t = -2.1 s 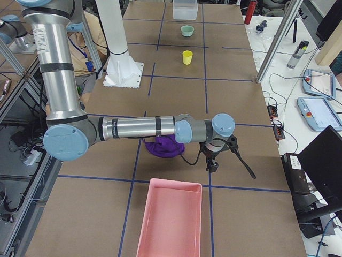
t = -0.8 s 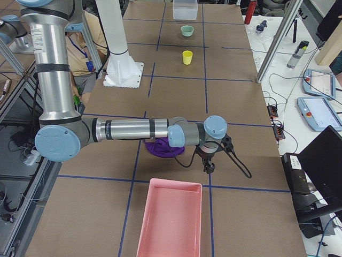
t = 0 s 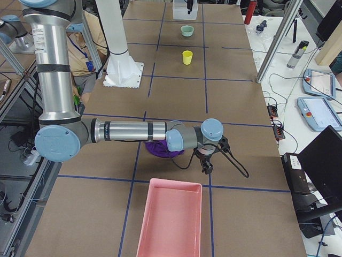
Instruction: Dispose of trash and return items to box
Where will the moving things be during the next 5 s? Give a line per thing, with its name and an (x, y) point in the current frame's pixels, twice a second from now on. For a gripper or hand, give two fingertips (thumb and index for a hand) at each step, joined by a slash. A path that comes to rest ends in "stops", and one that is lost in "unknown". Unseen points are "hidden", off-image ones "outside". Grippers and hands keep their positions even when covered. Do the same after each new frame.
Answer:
yellow cup: (187, 57) (187, 57) (187, 57) (187, 57) (187, 57) (188, 53) (190, 46) (197, 19) (192, 13) (187, 8) (181, 3)
robot's left gripper: (191, 12)/(189, 15) (182, 32)/(183, 35) (183, 44)/(185, 49) (185, 47)/(187, 53) (184, 52)/(185, 58) (185, 57)/(185, 57) (191, 45)/(191, 46) (198, 20)/(198, 20) (193, 2)/(193, 2) (183, 0)/(183, 0) (182, 2)/(182, 2)
robot's right gripper: (196, 155)/(204, 171) (196, 155)/(204, 170) (196, 154)/(204, 170) (196, 155)/(204, 170) (195, 155)/(203, 170) (195, 155)/(203, 170) (193, 153)/(202, 168) (191, 149)/(199, 163) (192, 139)/(199, 154) (189, 121)/(194, 135) (187, 118)/(191, 132)

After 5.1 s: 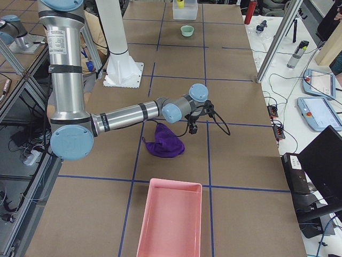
purple cloth: (165, 142) (165, 142) (165, 142) (165, 142) (165, 142) (175, 142) (186, 142) (186, 165) (176, 211) (172, 221) (170, 223)
hand on the right: outside (82, 102)/(83, 106) (82, 102)/(83, 106) (82, 102)/(83, 106) (81, 101)/(83, 105) (75, 82)/(76, 86) (69, 63)/(69, 66) (69, 66)/(68, 69) (74, 89)/(72, 94) (75, 93)/(75, 99) (76, 95)/(76, 100)
robot's left gripper: (182, 2)/(182, 2) (180, 5)/(180, 5) (180, 6)/(180, 7) (183, 5)/(181, 7) outside/(186, 2) outside/(189, 2) (188, 11)/(187, 13) (188, 17)/(187, 19) (189, 17)/(188, 20) (187, 20)/(187, 23) (186, 28)/(186, 31)
robot's right gripper: (186, 118)/(190, 132) (176, 123)/(178, 137) (166, 129)/(166, 143) (161, 134)/(161, 147) (160, 137)/(160, 148) (160, 142)/(160, 143) (177, 126)/(177, 126) (182, 160)/(182, 161) (172, 203)/(172, 204) (164, 208)/(164, 220) (166, 196)/(167, 218)

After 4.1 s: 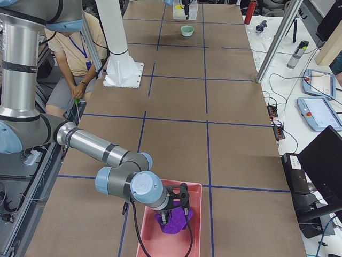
pale green bowl: (187, 31) (187, 31) (187, 31) (187, 31) (185, 22) (184, 13) (182, 3) (185, 1) (186, 2) (187, 4) (187, 5)
purple cloth: (174, 218) (172, 221) (170, 224) (168, 226) stops
hand on the left: (79, 97)/(75, 100) (77, 95)/(73, 99) (75, 94)/(72, 98) (73, 92)/(70, 98) (73, 91)/(69, 97) stops
robot's left gripper: (189, 18)/(188, 20) (187, 22)/(186, 25) (186, 28)/(186, 31) (187, 29)/(187, 30) (187, 26)/(187, 26) (189, 10)/(189, 10) outside outside outside outside outside
robot's right gripper: (170, 207)/(170, 209) (164, 206)/(164, 219) (165, 196)/(167, 217) (165, 195)/(166, 217) (175, 171)/(177, 191) (182, 137)/(183, 155) (183, 130)/(185, 147) stops

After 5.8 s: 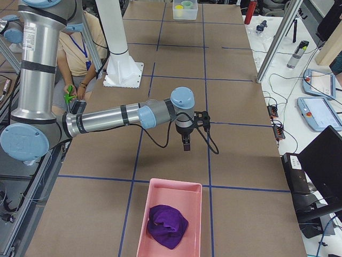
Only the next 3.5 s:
robot's left gripper: outside outside/(186, 1) outside outside outside outside/(178, 2) outside/(175, 4) (178, 0)/(174, 5)
robot's right gripper: (185, 133)/(187, 149) (182, 137)/(184, 154) (179, 139)/(183, 155) (179, 139)/(183, 156) (179, 138)/(183, 155) (178, 138)/(181, 154) stops

